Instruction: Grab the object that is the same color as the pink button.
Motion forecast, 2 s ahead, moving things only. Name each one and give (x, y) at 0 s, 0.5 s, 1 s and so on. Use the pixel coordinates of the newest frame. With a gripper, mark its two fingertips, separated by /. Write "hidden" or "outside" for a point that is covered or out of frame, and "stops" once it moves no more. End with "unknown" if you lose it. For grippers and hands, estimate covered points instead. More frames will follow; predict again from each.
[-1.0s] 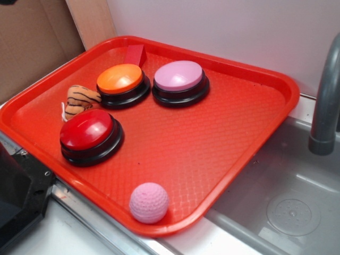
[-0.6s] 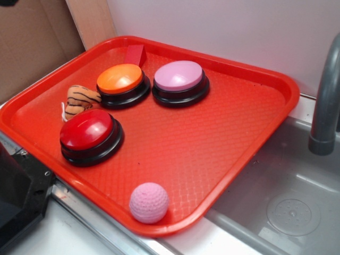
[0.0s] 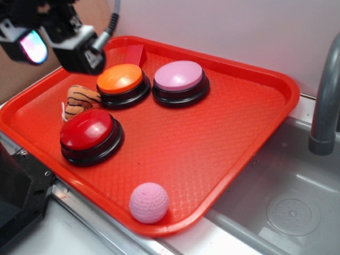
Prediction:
pink crocheted ball: (149, 203) (149, 203) (149, 203) (138, 172) (127, 141)
robot's right gripper: (21, 73)/(60, 82) (89, 150)/(126, 163) (114, 197)/(142, 221) (128, 213)/(150, 231) (118, 187)/(134, 198)

